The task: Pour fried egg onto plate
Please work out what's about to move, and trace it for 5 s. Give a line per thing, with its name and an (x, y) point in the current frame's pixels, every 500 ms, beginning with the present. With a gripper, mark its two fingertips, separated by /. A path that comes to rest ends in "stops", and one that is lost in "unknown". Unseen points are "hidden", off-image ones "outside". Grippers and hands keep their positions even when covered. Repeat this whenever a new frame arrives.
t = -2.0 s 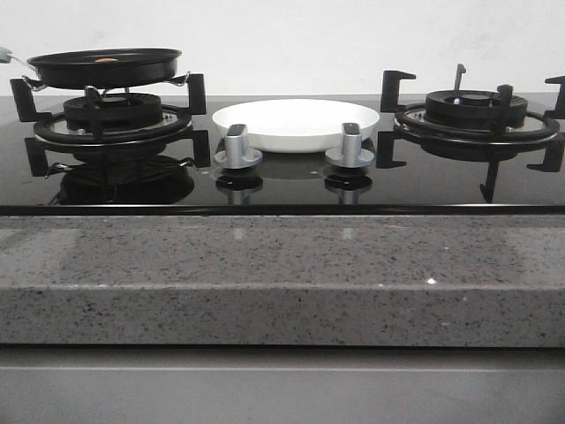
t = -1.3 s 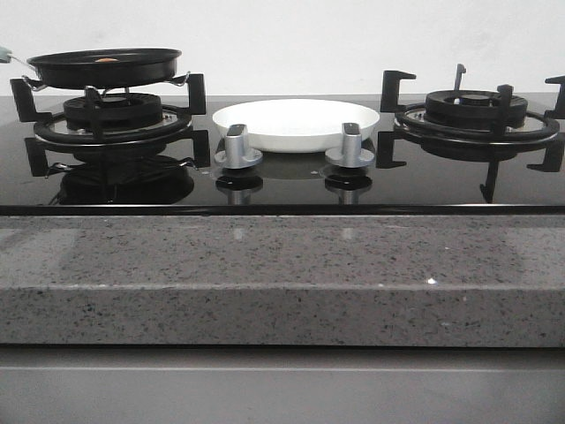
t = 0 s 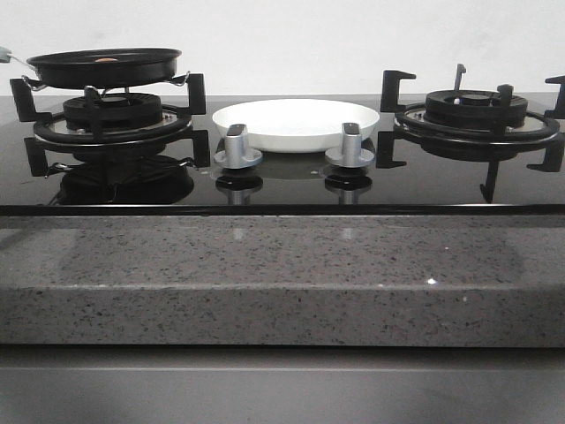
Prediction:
white plate: (296, 125) (296, 125) (296, 125) (296, 125) (296, 125) (296, 125) (296, 125) (296, 125) (296, 125) (294, 124) (285, 47)
robot's right gripper: outside outside outside outside outside outside (392, 40)/(428, 42) (372, 97)/(406, 99) (361, 109)/(392, 118) (372, 115)/(375, 116) (367, 44)/(370, 45)

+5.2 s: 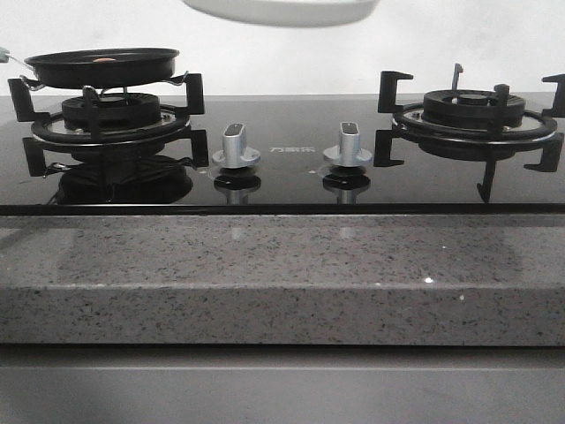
white plate: (281, 0) (276, 59) (272, 108) stops
black frying pan: (102, 68) (102, 68) (102, 68) (102, 68) (102, 68) (102, 68) (102, 68) (102, 68) (102, 68) (103, 65) (101, 43)
fried egg: (106, 64) (106, 64) (106, 64) (106, 64) (106, 64) (106, 64) (106, 64) (106, 64) (106, 64) (106, 63) (100, 43)
robot's right gripper: outside (375, 52)/(378, 53) (377, 78)/(380, 78) stops

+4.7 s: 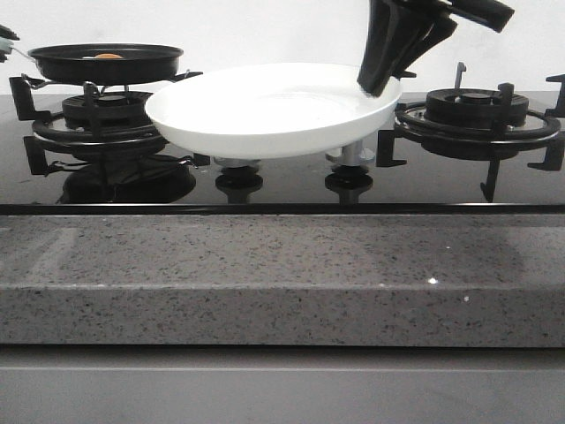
black frying pan: (104, 64) (98, 30) (183, 6) (211, 5) (215, 7) (168, 2) (122, 10) (99, 40) (98, 55) (101, 65) (102, 68)
fried egg: (106, 62) (95, 29) (185, 8) (222, 13) (253, 23) (271, 83) (274, 101) stops

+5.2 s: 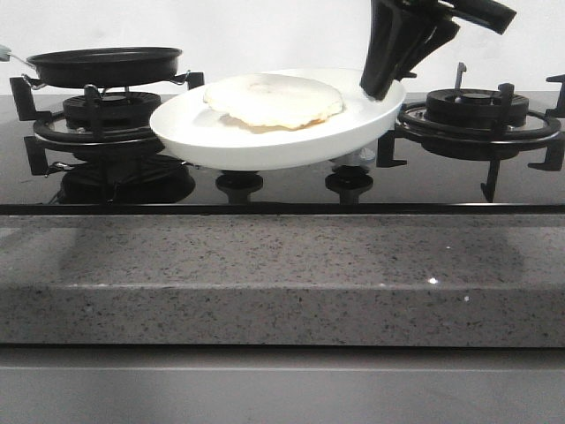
white plate: (277, 119) (277, 119) (270, 85) (293, 89) (295, 120) (294, 127) stops
fried egg: (274, 102) (274, 101) (268, 70) (295, 76) (298, 110) (298, 117) stops
robot's right gripper: (381, 82)/(384, 83) (381, 82)/(384, 83) (375, 53)/(378, 54) (387, 59)/(390, 60) (378, 100)/(390, 105) (378, 13)/(408, 25) outside outside outside outside outside

